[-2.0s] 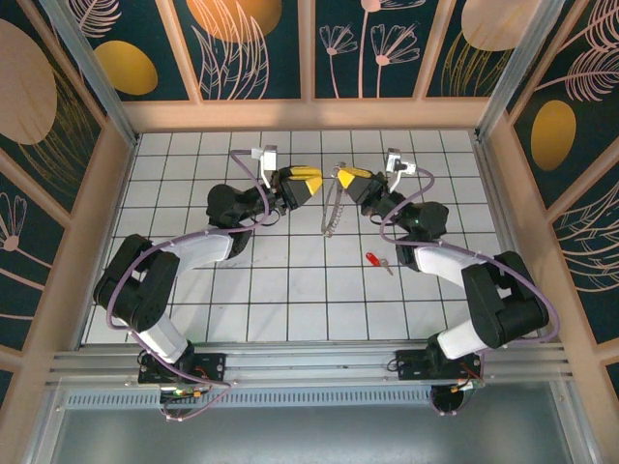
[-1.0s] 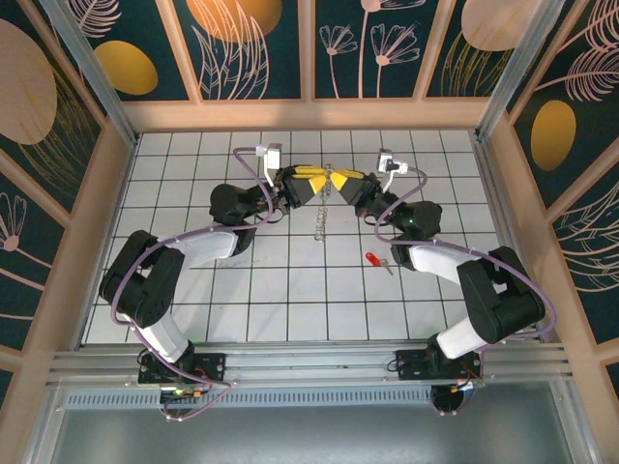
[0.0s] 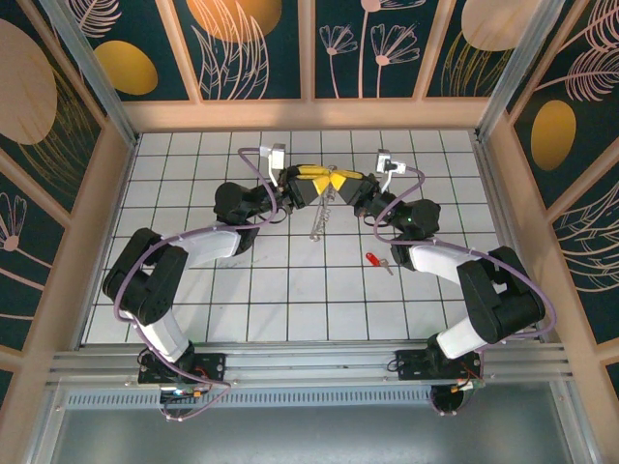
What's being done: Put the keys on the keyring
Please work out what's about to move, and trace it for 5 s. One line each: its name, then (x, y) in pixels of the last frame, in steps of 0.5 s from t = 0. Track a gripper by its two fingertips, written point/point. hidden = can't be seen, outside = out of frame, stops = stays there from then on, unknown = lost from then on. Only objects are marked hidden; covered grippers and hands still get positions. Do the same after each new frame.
large metal keyring with clips: (323, 203) (325, 204) (326, 204) (327, 206) (327, 202) (315, 193) (307, 188) (303, 188) (303, 190) stops
robot's left gripper: (329, 172)/(328, 179) (327, 171)/(327, 175) (328, 174)/(328, 177) (329, 177)/(329, 177) (328, 174)/(328, 174) (311, 162)/(311, 162) (299, 158)/(300, 158) (299, 159)/(299, 159) (298, 164)/(298, 164) stops
robot's right gripper: (333, 174)/(333, 174) (333, 176)/(334, 176) (334, 177)/(334, 177) (334, 177)/(334, 177) (363, 180)/(367, 172) (365, 188)/(371, 185) (368, 189)/(375, 188) (373, 193)/(385, 200) (381, 234)/(394, 241) (372, 249)/(382, 253) (374, 252)/(383, 255)

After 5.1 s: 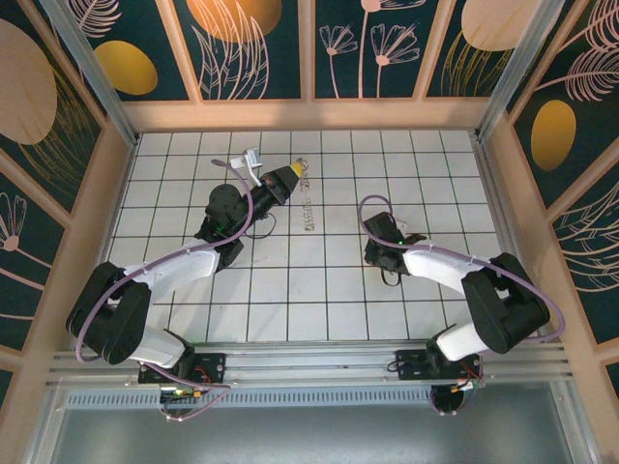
large metal keyring with clips: (306, 194) (305, 194) (305, 194) (306, 194) (306, 193) (309, 195) (318, 199) (327, 203) (331, 205) (332, 206) (336, 208)
key with red tag: hidden hidden hidden hidden (370, 270) hidden hidden hidden (357, 186) (348, 189) (345, 185)
robot's left gripper: (300, 165)/(300, 165) (300, 165)/(300, 165) (300, 165)/(301, 165) (301, 165)/(301, 165) (301, 164)/(301, 164) (304, 165)/(304, 165) (316, 173)/(316, 173) (326, 174)/(326, 174) (332, 179)/(332, 179) (337, 177)/(337, 177) (339, 179)/(340, 180)
robot's right gripper: (375, 253)/(383, 256) (376, 255)/(382, 257) (374, 257)/(383, 260) (377, 260)/(383, 261) (380, 260)/(381, 260) (376, 219)/(376, 219) (373, 194)/(373, 194) (369, 175)/(369, 175) (359, 175)/(359, 175) (350, 177)/(350, 177) (348, 173)/(348, 173)

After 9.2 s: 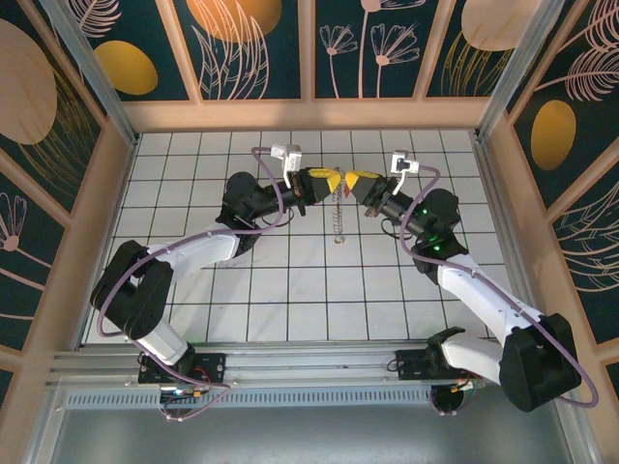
large metal keyring with clips: (339, 205) (337, 204) (335, 204) (334, 203) (333, 201) (332, 199) (332, 197) (331, 196) (325, 193) stops
key with red tag: (346, 185) (345, 184) (343, 184) (341, 184) (341, 184) (340, 184) (339, 183) stops
robot's left gripper: (340, 176)/(340, 176) (339, 177)/(339, 177) (337, 178)/(337, 178) (336, 174)/(336, 174) (335, 171)/(335, 171) (334, 168)/(334, 168) (334, 168)/(334, 168) stops
robot's right gripper: (349, 174)/(349, 174) (350, 180)/(350, 180) (346, 186)/(349, 185) (356, 187)/(361, 185) (354, 179)/(359, 175) (348, 174)/(351, 170) (344, 175)/(346, 172) (343, 175)/(343, 174) (337, 177)/(337, 177) (333, 177)/(334, 176) (352, 173)/(356, 170)

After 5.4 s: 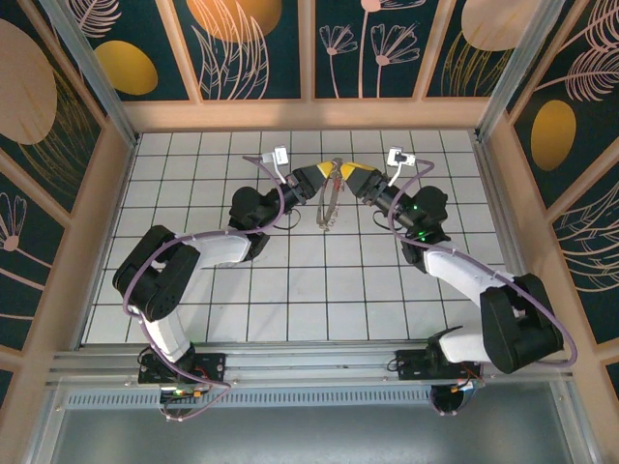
large metal keyring with clips: (330, 194) (327, 193) (326, 193) (335, 187) (337, 169) (335, 167) (332, 153) (331, 157) (330, 160) stops
key with red tag: (339, 182) (337, 182) (336, 182) (341, 173) (344, 156) (342, 148) (340, 141) (335, 143) stops
robot's left gripper: (330, 164)/(330, 164) (330, 164)/(330, 164) (330, 164)/(330, 164) (316, 154)/(324, 158) (303, 133)/(315, 138) (314, 134)/(323, 140) (325, 133)/(329, 136) stops
robot's right gripper: (344, 166)/(348, 165) (335, 164)/(337, 163) (336, 163)/(336, 163) (343, 155)/(343, 155) (350, 133)/(350, 133) (341, 132)/(341, 132) (339, 124)/(339, 124) (336, 126)/(336, 126) (334, 127)/(334, 127) stops

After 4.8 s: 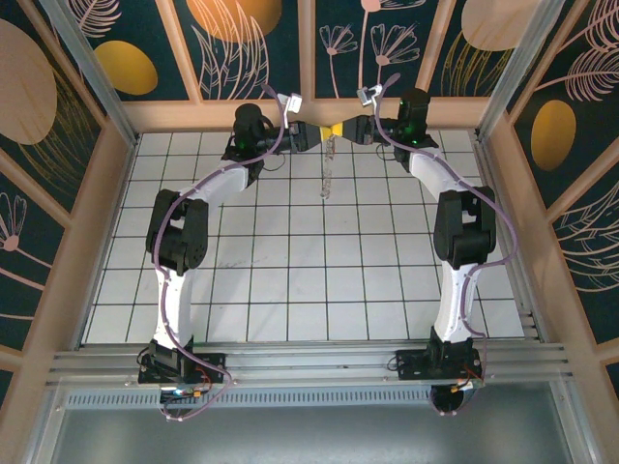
large metal keyring with clips: (328, 164) (328, 162) (327, 168) (324, 173) (321, 175) (322, 176) (323, 179) (320, 180) (318, 176) (318, 176) (312, 172)
key with red tag: (333, 147) (333, 150) (332, 155) (329, 160) (327, 163) (328, 163) (331, 163) (329, 164) (327, 164) (326, 164) (322, 162)
robot's left gripper: (329, 131)/(330, 132) (329, 133)/(329, 133) (326, 143)/(326, 143) (315, 143)/(315, 143) (313, 149)/(313, 149) (322, 149)/(322, 149) (326, 151)/(326, 151) (326, 151)/(326, 151) (327, 151)/(327, 151) (327, 150)/(327, 150) (322, 146)/(322, 146)
robot's right gripper: (332, 129)/(332, 129) (332, 130)/(332, 130) (369, 135)/(370, 136) (363, 166)/(366, 168) (337, 176)/(342, 174) (329, 171)/(335, 168) (329, 167)/(332, 165) (327, 169)/(327, 169) (322, 173)/(323, 173) (320, 173)/(320, 173) (314, 170)/(314, 170)

